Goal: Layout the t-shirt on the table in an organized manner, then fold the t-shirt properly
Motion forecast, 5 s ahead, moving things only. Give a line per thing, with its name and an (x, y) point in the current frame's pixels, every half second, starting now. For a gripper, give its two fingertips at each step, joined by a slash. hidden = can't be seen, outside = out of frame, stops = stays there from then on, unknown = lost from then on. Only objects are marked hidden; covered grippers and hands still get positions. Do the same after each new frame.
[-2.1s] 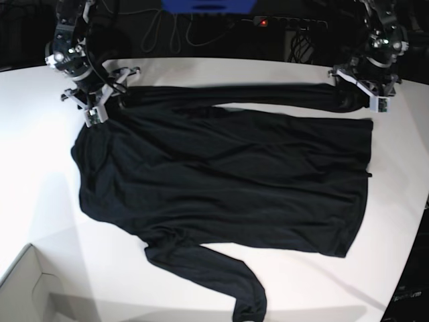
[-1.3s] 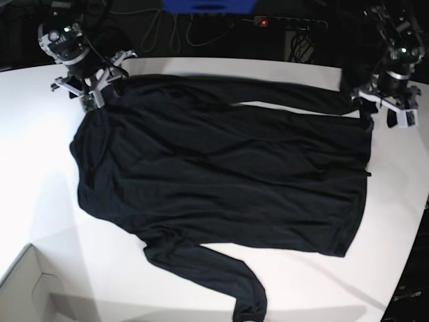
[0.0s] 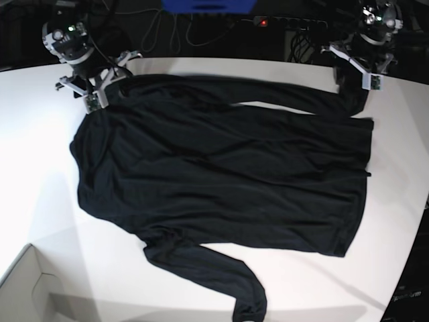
robot's left gripper: (352, 80)/(335, 78) (371, 107)/(370, 107) (401, 122)/(399, 122) (399, 114)/(398, 114) (398, 110)/(397, 110) (398, 111)/(397, 111) (399, 115)/(397, 115) (399, 115)/(397, 115) (402, 137)/(401, 137) (401, 157)/(399, 157) (378, 142)/(377, 142)
robot's right gripper: (122, 93)/(105, 99) (150, 78)/(133, 87) (173, 65)/(158, 76) (189, 76)/(173, 87) (184, 84)/(169, 95) (183, 82)/(169, 93) (176, 80)/(176, 80) (166, 89)/(165, 90) (163, 106)/(162, 107) (158, 145)/(157, 146) (160, 148)/(160, 149)

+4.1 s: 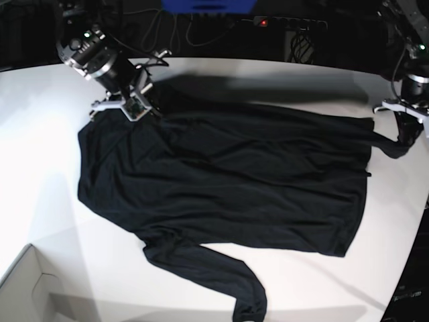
robot's left gripper: (403, 143)/(402, 143) (396, 151)/(395, 151) (375, 141)/(372, 142) (383, 121)/(363, 126) (383, 125)/(364, 131) (364, 133)/(363, 133) (379, 134)/(378, 134) (384, 130)/(383, 131) (387, 130)/(386, 130) (392, 131)/(390, 132) (394, 129)/(393, 129)
robot's right gripper: (159, 113)/(158, 113) (159, 150)/(159, 151) (161, 141)/(160, 142) (169, 110)/(163, 114) (182, 95)/(175, 100) (195, 91)/(189, 96) (203, 90)/(184, 106) (202, 97)/(185, 111) (176, 90)/(175, 91) (172, 125)/(171, 126) (163, 157)/(162, 157)

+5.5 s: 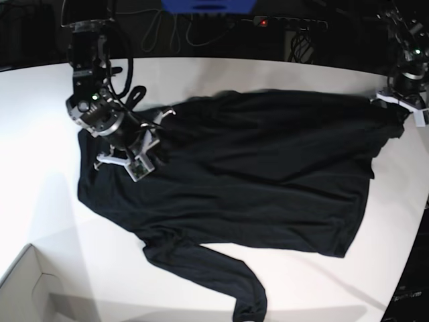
black long-sleeved t-shirt: (229, 176) (229, 176) (229, 176) (229, 176) (229, 176) (229, 176) (229, 176) (229, 169) (229, 164) stops
robot's left gripper: (393, 123)/(392, 123) (396, 126)/(394, 127) (396, 127)/(395, 128) (396, 128)/(394, 128) (396, 130)/(394, 131) (397, 130)/(394, 131) (397, 130)/(393, 131) (397, 125)/(394, 126) (389, 112)/(386, 112) (387, 101)/(386, 101) (391, 92)/(390, 92)
robot's right gripper: (162, 162)/(154, 167) (193, 130)/(175, 142) (208, 115)/(192, 127) (203, 123)/(202, 123) (201, 120)/(194, 125) (205, 113)/(191, 124) (198, 117)/(197, 118) (190, 95)/(189, 96) (189, 77)/(188, 78) (192, 74)/(191, 75) (171, 81)/(170, 81)

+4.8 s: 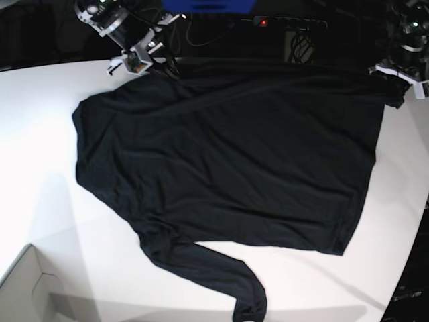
robot's left gripper: (394, 95)/(393, 95) (393, 90)/(392, 90) (398, 102)/(397, 103) (397, 98)/(396, 98) (387, 91)/(386, 91) (392, 85)/(377, 87) (385, 83)/(376, 84) (385, 89)/(383, 90) (392, 90)/(379, 91) (384, 91)/(384, 91) (391, 103)/(390, 103)
robot's right gripper: (177, 76)/(175, 77) (171, 82)/(170, 83) (170, 84)/(169, 85) (171, 71)/(169, 72) stops

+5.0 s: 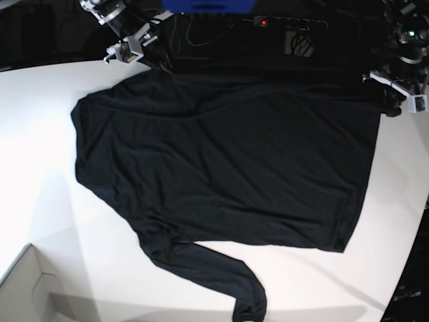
robot's left gripper: (391, 103)/(390, 103) (390, 114)/(389, 114) (382, 117)/(381, 117) (387, 137)/(379, 137) (385, 160)/(369, 160) (400, 144)/(369, 146) (383, 136)/(355, 142) (378, 144)/(351, 151) (392, 161)/(367, 173) (393, 145)/(370, 157) (385, 145)/(369, 154)

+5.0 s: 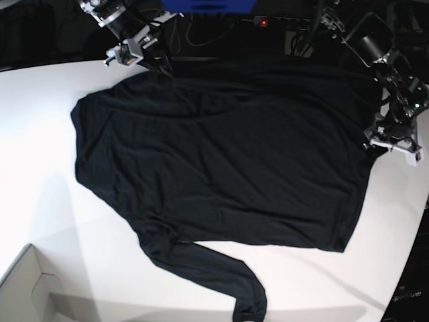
robot's left gripper: (385, 145)/(369, 154) (380, 148)/(372, 152) (383, 157)/(382, 158) (401, 168)/(400, 168) (420, 120)/(419, 120) (399, 94)/(399, 94) (382, 95)/(381, 96) (391, 82)/(375, 90) (400, 73)/(383, 83) (393, 70)/(367, 87) (383, 71)/(361, 87)
robot's right gripper: (172, 73)/(171, 74) (172, 73)/(170, 73) (171, 73)/(170, 74) (171, 77)/(170, 78) (171, 78)/(170, 78) (172, 78)/(171, 78) (175, 77)/(174, 78) (175, 77)/(174, 78) (178, 78)/(177, 78) stops

